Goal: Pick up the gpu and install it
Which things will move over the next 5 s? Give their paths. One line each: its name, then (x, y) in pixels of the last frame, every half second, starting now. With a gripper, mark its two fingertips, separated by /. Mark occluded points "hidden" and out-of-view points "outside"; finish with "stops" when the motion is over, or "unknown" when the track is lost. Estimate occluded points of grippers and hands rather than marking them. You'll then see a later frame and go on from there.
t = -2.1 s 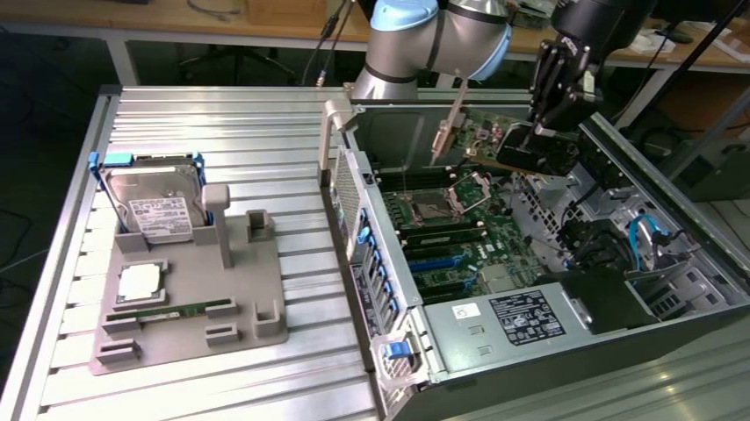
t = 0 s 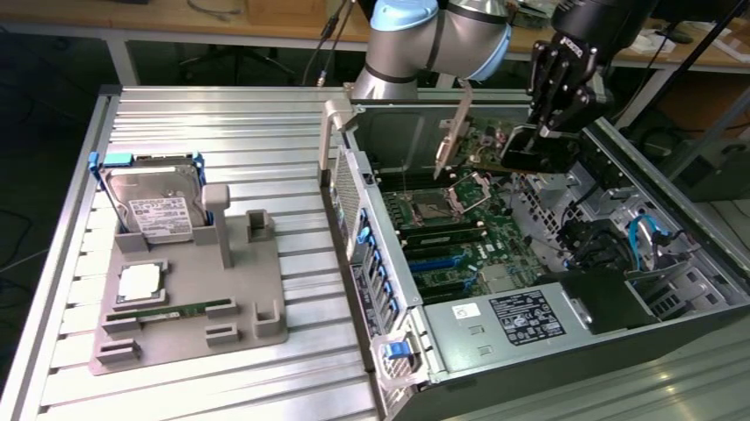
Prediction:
graphics card with black fan: (511, 141) (512, 142) (513, 142) (514, 143) (516, 144) (516, 144) (516, 144) (516, 144) (512, 149) (508, 154) (506, 158)
gripper: (529, 139)/(535, 148) (529, 139)/(535, 148) (529, 139)/(536, 148) (529, 139)/(537, 148) (530, 139)/(537, 148) (530, 140)/(538, 148) (530, 140)/(538, 148) (530, 140)/(538, 148) (528, 143)/(536, 152) (524, 149)/(532, 158) (518, 160)/(525, 169)

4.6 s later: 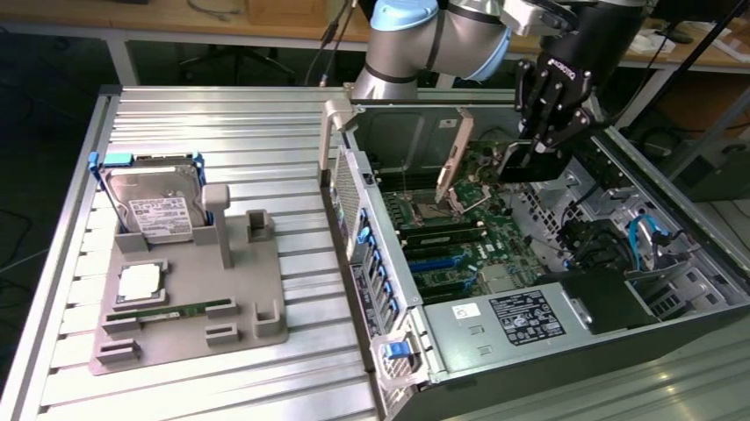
graphics card with black fan: (507, 156) (506, 158) (504, 161) (502, 163) (500, 166) (497, 170) (493, 175) (488, 181) (484, 186) (476, 193) (471, 196)
gripper: (524, 150)/(531, 159) (518, 160)/(525, 169) (518, 160)/(525, 169) (518, 160)/(525, 169) (516, 162)/(524, 171) (513, 167)/(520, 176) (510, 171)/(517, 180) (505, 177)/(512, 186) (500, 182)/(506, 191) (491, 189)/(498, 198) (486, 194)/(492, 203)

